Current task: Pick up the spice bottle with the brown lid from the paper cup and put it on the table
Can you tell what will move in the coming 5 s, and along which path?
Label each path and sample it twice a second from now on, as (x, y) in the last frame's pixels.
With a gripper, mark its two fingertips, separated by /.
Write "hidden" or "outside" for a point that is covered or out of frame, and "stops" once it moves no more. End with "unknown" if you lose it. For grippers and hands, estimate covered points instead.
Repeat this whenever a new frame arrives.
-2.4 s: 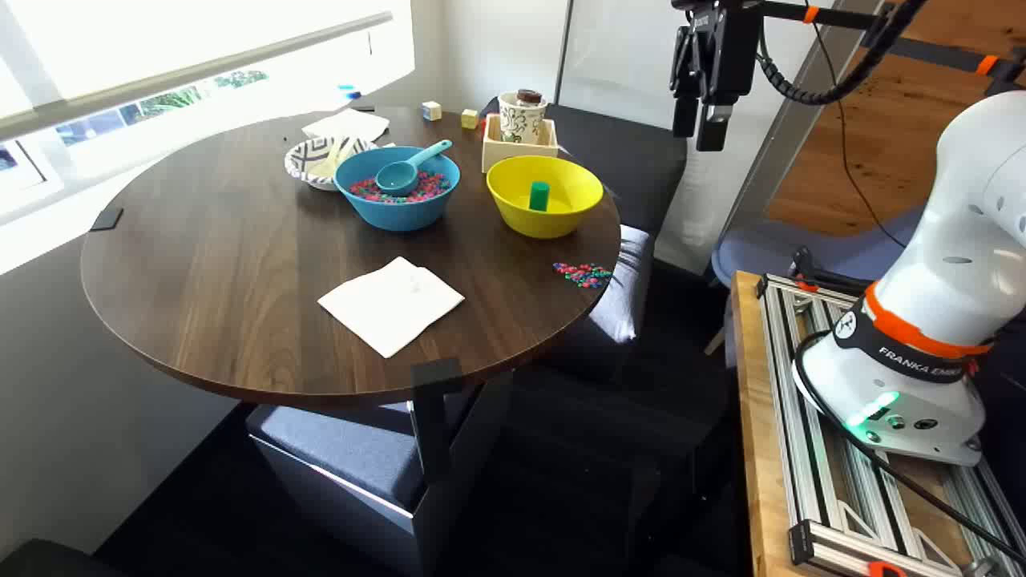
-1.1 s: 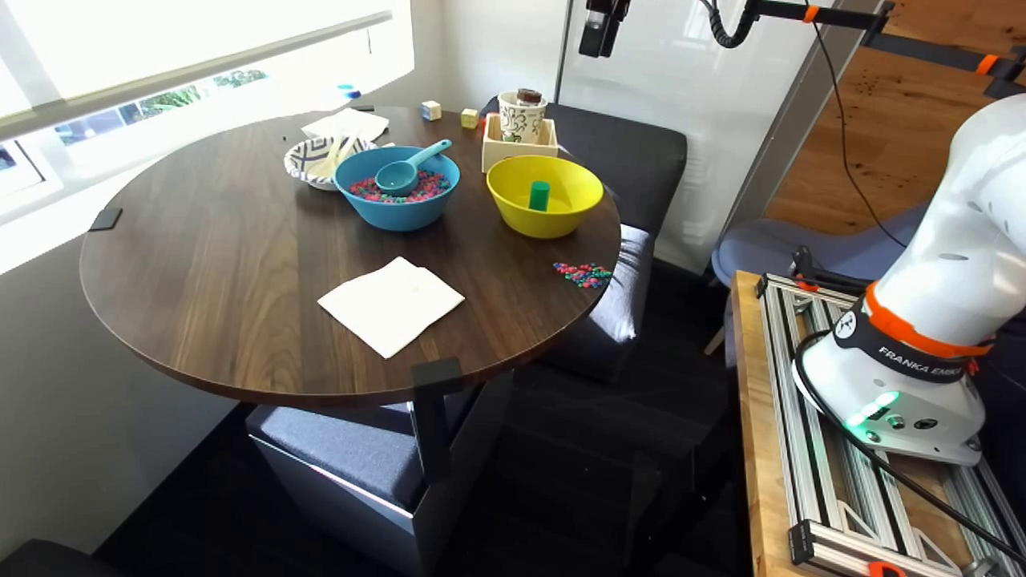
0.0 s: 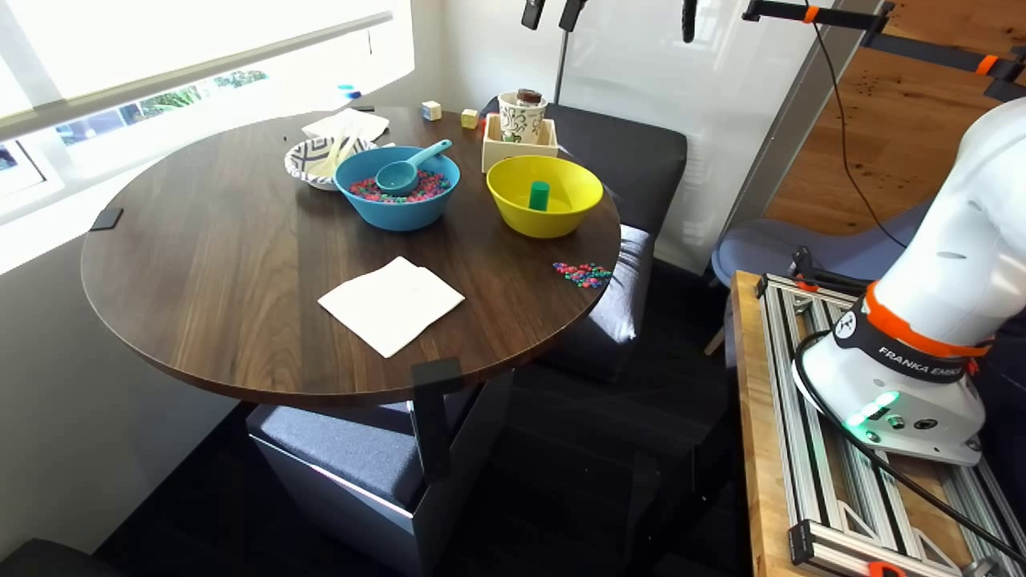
gripper: (564, 30)/(531, 30) (549, 57)/(512, 56) (547, 63)/(511, 63) (553, 86)/(518, 83) (543, 90)/(507, 85) (539, 94)/(502, 89) (541, 96)/(505, 90) (545, 97)/(508, 91) (544, 99)/(506, 94) (541, 104)/(507, 99) (534, 108)/(506, 105)

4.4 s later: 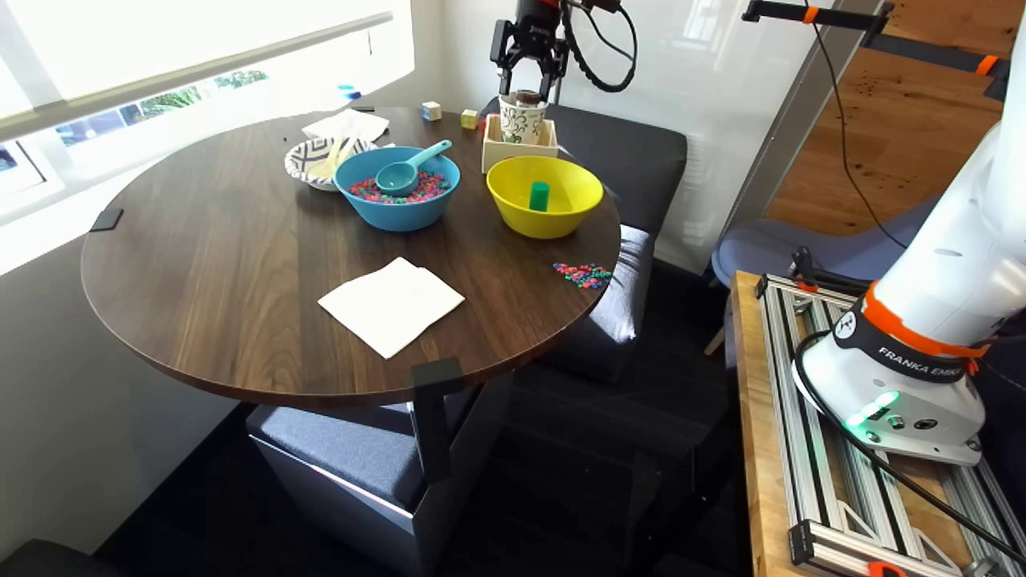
spice bottle with brown lid: (524, 123) (521, 123) (517, 123) (513, 108) (509, 55) (472, 43) (430, 88) (433, 118) (436, 138) (423, 134) (413, 132)
gripper: (542, 101)/(506, 96) (535, 108)/(507, 105) (531, 108)/(507, 105) (526, 97)/(506, 94) (528, 34)/(508, 30) (497, 6)/(476, 3) (447, 65)/(423, 67) (447, 100)/(422, 103) (449, 122)/(423, 124) (435, 113)/(409, 112) (427, 115)/(401, 114)

